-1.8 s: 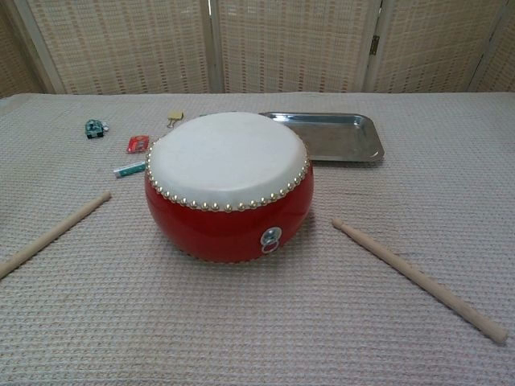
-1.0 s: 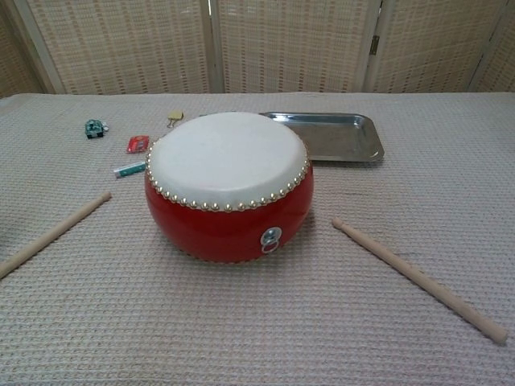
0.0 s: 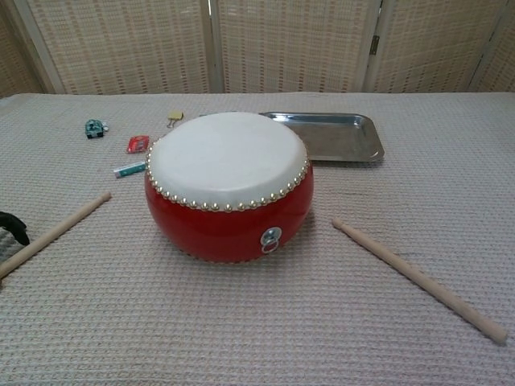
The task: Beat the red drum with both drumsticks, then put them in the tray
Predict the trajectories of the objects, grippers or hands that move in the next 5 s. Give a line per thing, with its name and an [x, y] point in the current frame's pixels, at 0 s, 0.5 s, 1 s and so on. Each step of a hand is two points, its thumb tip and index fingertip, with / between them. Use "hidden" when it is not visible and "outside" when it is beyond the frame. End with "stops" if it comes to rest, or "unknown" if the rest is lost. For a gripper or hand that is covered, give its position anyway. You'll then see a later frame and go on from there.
wooden drumstick: [42, 241] [40, 239] [8, 254] [5, 255] [5, 255] [5, 251] [9, 224] [3, 179] hidden hidden hidden
left robot hand: [0, 284]/[26, 229] [0, 281]/[18, 232] outside [0, 275]/[18, 217] [14, 267]/[30, 221] [25, 257]/[36, 224] [23, 226]/[20, 215] [8, 180]/[21, 184] [1, 168]/[12, 170] [0, 187]/[2, 190] outside

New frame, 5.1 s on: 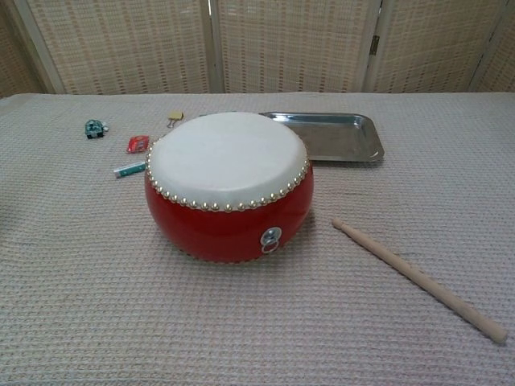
right robot hand: outside outside outside outside outside outside outside outside outside [513, 249]/[509, 142] [473, 292]/[434, 182]

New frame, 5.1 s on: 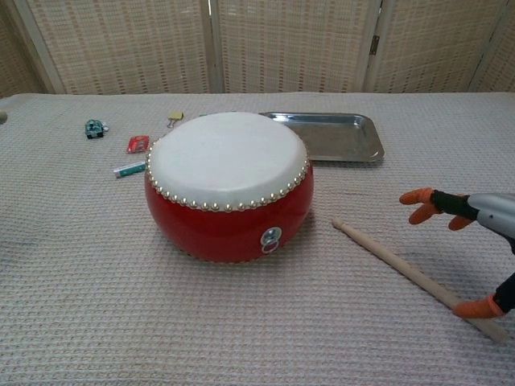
wooden drumstick: [1, 117] [2, 119] [2, 123] [1, 126] [1, 124] hidden hidden [1, 128] [1, 131] [1, 135] [1, 139]
wooden drumstick: [418, 278] [418, 278] [420, 268] [419, 267] [420, 270] [411, 241] [418, 188] [431, 159] [432, 157] [435, 157] [437, 159]
right robot hand: [455, 310]/[401, 199] [443, 310]/[395, 211] [441, 284]/[401, 212] [398, 278]/[371, 218] [387, 276]/[361, 223] [391, 246]/[369, 199] [408, 176]/[389, 145] [434, 124]/[416, 110] [436, 133]/[412, 117] [419, 173]/[411, 163] [400, 194]/[419, 187]

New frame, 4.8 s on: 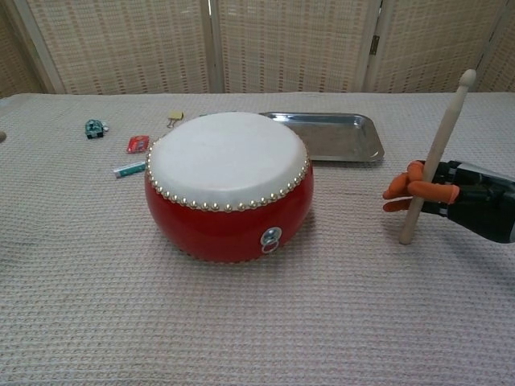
wooden drumstick: [1, 137] [1, 141] [2, 144] [3, 150] [20, 132] [75, 112] [134, 115] [148, 114] [153, 127] [138, 96] [144, 118]
wooden drumstick: [435, 158] [441, 160] [427, 159] [401, 177] [394, 122] [359, 98] [329, 78] [330, 81] [315, 69] [322, 107] [310, 77]
left robot hand: outside outside outside outside [47, 138]/[24, 135] [84, 124]/[62, 122] [129, 124]/[110, 122] [139, 121]/[121, 120] [142, 134]/[124, 132] [128, 105]/[109, 104] [134, 125]/[116, 123]
right robot hand: [409, 187]/[414, 177] [390, 202]/[424, 198] [381, 199]/[424, 203] [373, 196]/[417, 198] [378, 141]/[418, 131] [352, 117]/[380, 103] [326, 98]/[350, 83] [329, 99]/[354, 84] [317, 88]/[342, 74] [324, 126]/[343, 114] [314, 95]/[335, 81]

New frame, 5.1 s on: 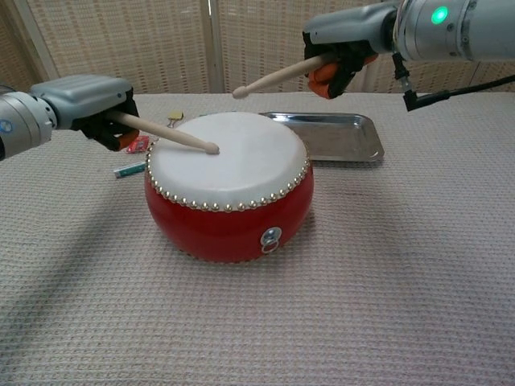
wooden drumstick: [146, 126] [143, 128] [129, 105] [101, 77] [90, 80] [80, 77] [74, 74] [82, 73] [121, 76] [161, 77] [195, 75]
wooden drumstick: [307, 67] [307, 56] [315, 77] [326, 88] [350, 88] [335, 100] [319, 114] [311, 147] stops
left robot hand: [137, 132]/[118, 129] [135, 135]/[116, 133] [122, 114]/[103, 112] [98, 89]/[77, 87] [89, 94]/[68, 92] [82, 91]/[61, 89] [77, 88]/[56, 86] [85, 87]/[63, 85] [118, 88]/[96, 85] [151, 88]/[132, 85] [180, 85]/[163, 82]
right robot hand: [311, 84]/[333, 70] [310, 75]/[333, 60] [315, 95]/[337, 81] [325, 107]/[344, 94] [350, 107]/[361, 95] [337, 122]/[335, 108] [322, 127]/[317, 110] [316, 120]/[301, 84] [302, 98]/[279, 60] [277, 101]/[251, 65] [243, 109]/[219, 78]

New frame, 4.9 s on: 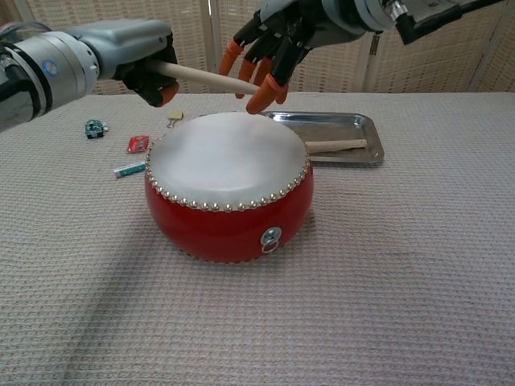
wooden drumstick: [192, 75] [209, 76] [219, 77] [224, 71] [227, 66] [237, 61] [251, 54] [277, 52] [317, 62] [338, 90] [337, 117]
left robot hand: [177, 85]/[160, 82] [192, 85]/[175, 82] [200, 86]/[183, 83] [204, 86]/[187, 83] [200, 87]/[185, 82] [196, 93]/[181, 88] [187, 101]/[201, 47] [162, 98]/[180, 32] [142, 93]/[159, 25] [124, 87]/[139, 18] [118, 88]/[132, 19]
right robot hand: [249, 110]/[221, 76] [221, 103]/[212, 87] [212, 93]/[212, 85] [212, 88]/[215, 80] [215, 84]/[218, 76] [220, 80]/[221, 72] [227, 74]/[229, 66] [256, 73]/[258, 64] [298, 83]/[299, 74] [325, 108]/[325, 100] [328, 132]/[327, 124]

